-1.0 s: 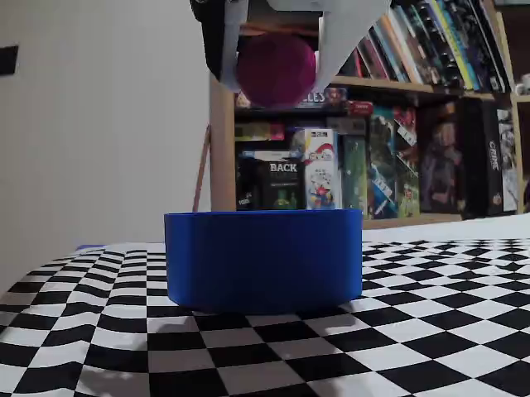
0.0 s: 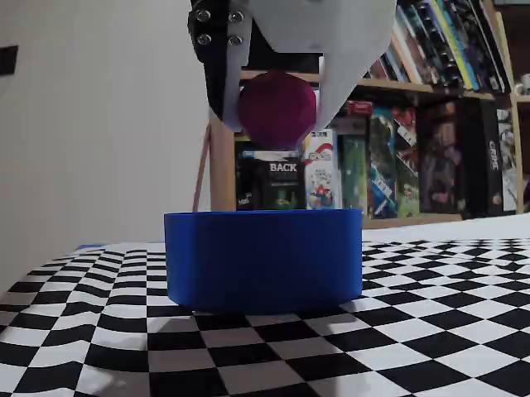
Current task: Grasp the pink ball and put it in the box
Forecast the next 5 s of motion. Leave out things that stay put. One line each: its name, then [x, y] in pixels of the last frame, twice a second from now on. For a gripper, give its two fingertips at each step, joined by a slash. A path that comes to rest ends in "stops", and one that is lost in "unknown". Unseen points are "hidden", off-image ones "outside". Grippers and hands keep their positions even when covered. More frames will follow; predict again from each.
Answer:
pink ball: [277, 109] [277, 117] [277, 126] [277, 134] [277, 141] [277, 147] [277, 154] [277, 157] hidden hidden hidden
robot gripper: [234, 128]/[319, 127] [235, 136]/[319, 135] [235, 144]/[318, 143] [236, 151]/[318, 151] [237, 157]/[317, 157] [238, 163]/[316, 163] [238, 170]/[316, 170] [238, 173]/[316, 172] [224, 136]/[312, 144] [206, 88]/[309, 108] [195, 60]/[306, 86]

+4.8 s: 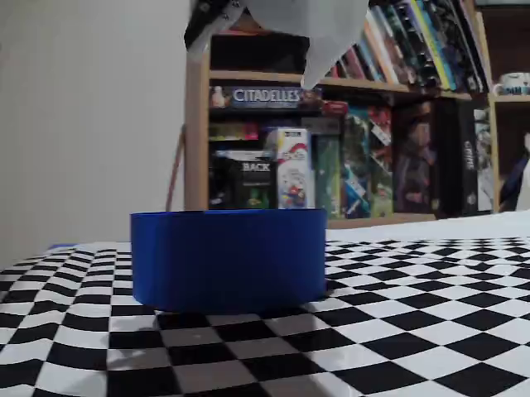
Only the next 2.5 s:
robot gripper: [195, 60]/[306, 86] outside outside [296, 103]/[298, 103] [297, 159]/[300, 160] [298, 214]/[302, 218]

